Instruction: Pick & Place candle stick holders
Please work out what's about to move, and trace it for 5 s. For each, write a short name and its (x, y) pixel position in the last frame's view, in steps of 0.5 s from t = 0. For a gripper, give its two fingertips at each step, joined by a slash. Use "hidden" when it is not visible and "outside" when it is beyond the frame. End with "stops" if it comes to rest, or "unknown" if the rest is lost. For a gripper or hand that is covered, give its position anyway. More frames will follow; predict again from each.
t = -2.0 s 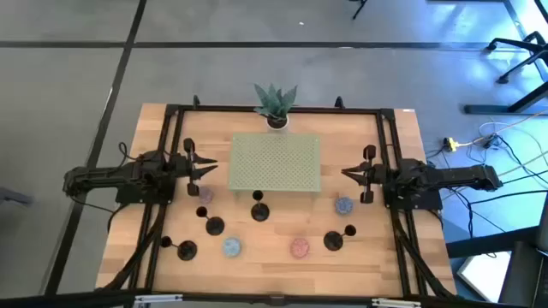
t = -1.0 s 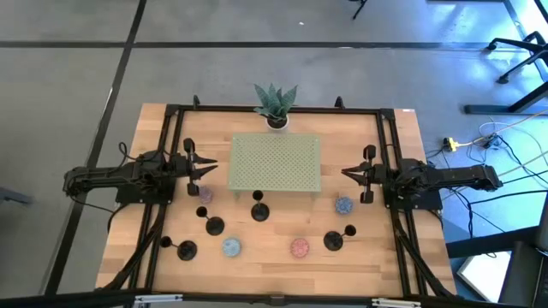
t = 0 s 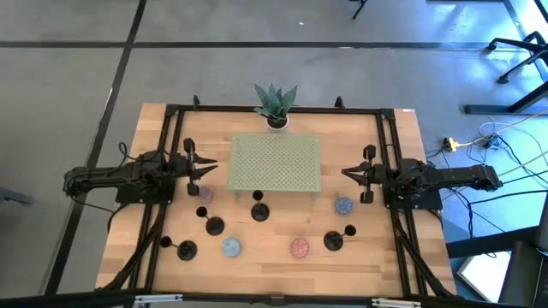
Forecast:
robot's left gripper: (218, 162)/(218, 166) (218, 162)/(218, 166) (218, 162)/(218, 166) (218, 162)/(218, 165) (217, 161)/(218, 165) (217, 164)/(217, 167) (217, 160)/(217, 164) (217, 159)/(217, 166) (210, 160)/(209, 170) (208, 173)/(204, 183) (202, 191)/(195, 200)
robot's right gripper: (342, 172)/(342, 171) (342, 172)/(342, 171) (342, 172)/(342, 171) (342, 172)/(342, 171) (342, 178)/(342, 177) (347, 179)/(347, 178) (346, 176)/(346, 176) (345, 170)/(345, 168) (351, 164)/(351, 160) (347, 163)/(347, 159) (344, 166)/(343, 158)

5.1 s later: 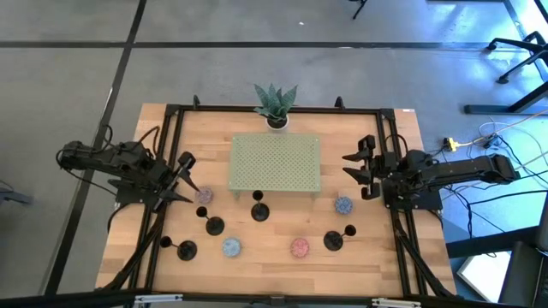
black candlestick holder: (180, 248) (180, 248) (180, 248) (179, 249) (179, 248) (181, 248) (183, 248) (189, 241) (195, 218) (200, 199) (208, 174)
robot's left gripper: (201, 194)/(194, 203) (180, 218)/(170, 224) (176, 222)/(166, 228) (172, 240)/(161, 243) (173, 242)/(162, 246) (179, 243)/(169, 247) (180, 243)/(172, 247) (191, 225)/(185, 231) (198, 205)/(194, 211) (201, 187)/(200, 194) (204, 162)/(205, 169)

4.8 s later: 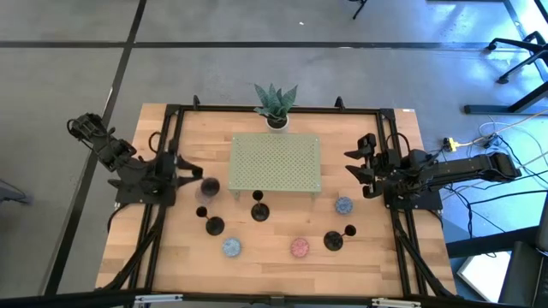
black candlestick holder: (206, 181) (211, 163) (210, 150) (228, 140) (236, 134) (237, 133) stops
robot's left gripper: (204, 169)/(204, 177) (201, 149)/(202, 157) (195, 133)/(198, 140) (217, 122)/(221, 129) (228, 113)/(232, 118) (232, 110)/(236, 116) (235, 110)/(240, 117) (230, 108)/(236, 119) (223, 148)/(222, 161) (207, 186)/(202, 197) (207, 209)/(201, 219)
robot's right gripper: (346, 165)/(345, 154) (345, 158)/(345, 147) (345, 156)/(346, 145) (348, 149)/(350, 138) stops

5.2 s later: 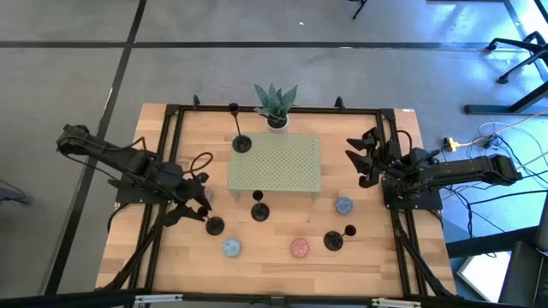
black candlestick holder: (211, 222) (211, 222) (216, 227) (217, 210) (222, 202) (227, 189) (241, 177) (249, 172) (250, 171) (250, 171) (246, 175)
robot's left gripper: (211, 211)/(205, 221) (212, 214)/(207, 222) (216, 212)/(212, 218) (220, 195)/(217, 203) (224, 190)/(220, 198) (228, 179)/(226, 188) (239, 170)/(238, 179) (250, 165)/(250, 174) (251, 165)/(252, 174) (251, 165)/(251, 176) (249, 158)/(251, 173)
robot's right gripper: (346, 150)/(347, 140) (346, 150)/(347, 140) (346, 150)/(347, 140) (336, 158)/(336, 147) (308, 171)/(306, 159) (279, 173)/(278, 161) (255, 177)/(254, 164) (245, 179)/(244, 168) (245, 171)/(245, 168) stops

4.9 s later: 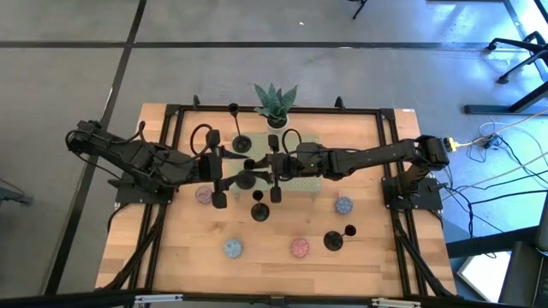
black candlestick holder: (247, 175) (244, 175) (248, 171) (256, 160) (263, 139) (267, 131) stops
robot's left gripper: (249, 158)/(251, 173) (248, 154)/(250, 169) (248, 155)/(250, 170) (244, 148)/(248, 164) (235, 149)/(240, 164) (234, 152)/(238, 165) (234, 152)/(238, 165) (234, 152)/(238, 165) (234, 152)/(238, 165) (234, 152)/(238, 165) (230, 170)/(233, 183)
robot's right gripper: (245, 171)/(245, 168) (245, 168)/(245, 168) (249, 164)/(249, 164) (256, 154)/(256, 154) (264, 126)/(264, 126) (265, 120)/(265, 120) (263, 121)/(263, 121) (263, 123)/(264, 121) (262, 126)/(265, 119) (270, 137)/(273, 126) (296, 171)/(296, 159)

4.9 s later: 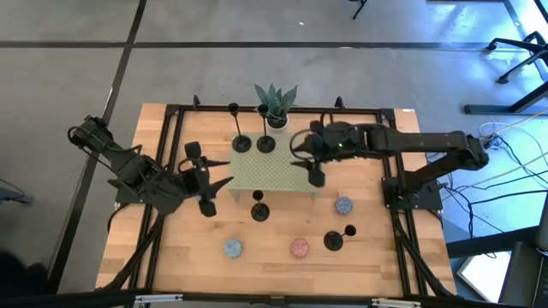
black candlestick holder: (259, 207) (259, 207) (259, 207) (259, 207) (257, 204) (257, 199) (259, 193) stops
robot's left gripper: (230, 164)/(233, 177) (237, 188)/(239, 200) (253, 195)/(256, 206) (264, 199)/(265, 207) (261, 196)/(261, 197) (255, 191)/(255, 192) (258, 185)/(258, 186) stops
robot's right gripper: (292, 164)/(292, 153) (300, 191)/(299, 179) (297, 194)/(295, 182) (297, 193)/(296, 181) (295, 195)/(293, 183) (265, 203)/(265, 192) (257, 198)/(257, 190) (257, 193)/(257, 188) stops

